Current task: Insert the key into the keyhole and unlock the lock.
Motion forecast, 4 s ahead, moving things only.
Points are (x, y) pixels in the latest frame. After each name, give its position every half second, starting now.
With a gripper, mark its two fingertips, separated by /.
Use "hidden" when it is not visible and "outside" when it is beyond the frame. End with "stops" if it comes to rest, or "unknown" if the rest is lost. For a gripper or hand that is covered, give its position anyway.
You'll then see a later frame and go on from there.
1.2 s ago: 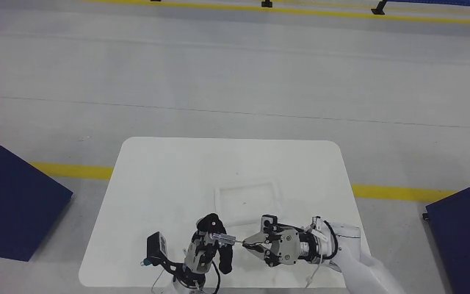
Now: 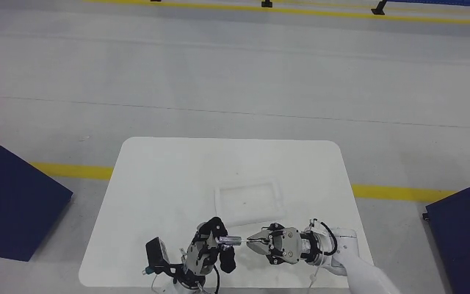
chain lock with black sleeve and silver cylinder: (223, 245) (225, 251) (225, 256) (223, 255) (218, 251) (191, 203) (176, 171) (183, 178) (190, 185)
small silver key: (250, 241) (250, 238) (249, 237) (247, 238) (242, 231) (218, 183) (201, 152) (198, 161) (195, 171)
robot's left gripper: (218, 221)/(218, 222) (219, 221)/(220, 223) (220, 222)/(220, 223) (217, 220)/(218, 221) (212, 215)/(212, 217) (171, 176)/(172, 178) (163, 114)/(164, 114) (185, 145)/(186, 145) (181, 165)/(182, 165)
robot's right gripper: (247, 236)/(246, 237) (248, 231)/(248, 232) (250, 230)/(250, 231) (258, 206)/(255, 253) (283, 200)/(266, 252) stops

